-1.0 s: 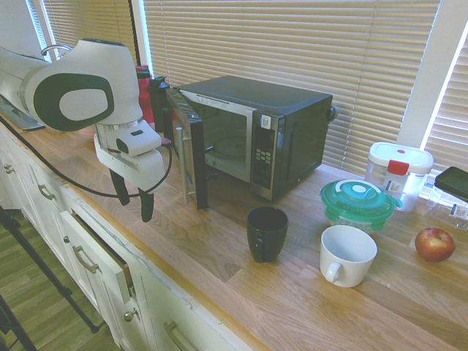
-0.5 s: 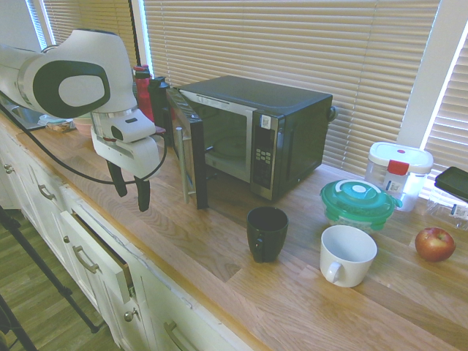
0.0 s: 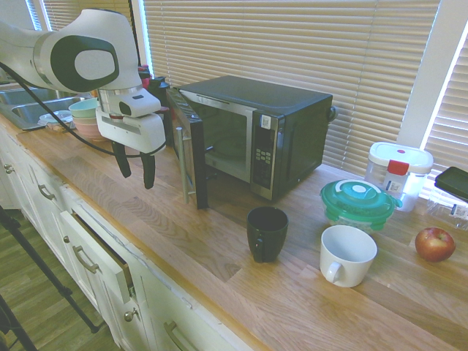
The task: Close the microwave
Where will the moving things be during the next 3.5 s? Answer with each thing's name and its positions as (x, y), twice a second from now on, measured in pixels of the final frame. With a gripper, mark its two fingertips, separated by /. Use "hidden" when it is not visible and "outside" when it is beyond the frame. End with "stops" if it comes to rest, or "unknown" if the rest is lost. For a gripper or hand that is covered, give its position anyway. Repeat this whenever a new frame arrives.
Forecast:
black microwave door: (187, 147) (188, 147) (196, 146) (204, 143) (207, 140) stops
gripper: (151, 183)/(131, 173) (162, 166)/(141, 158) (181, 153)/(161, 145) (209, 145)/(188, 138) (227, 134)/(206, 128) (229, 131)/(207, 125) (217, 132)/(196, 126) (198, 145)/(176, 139)

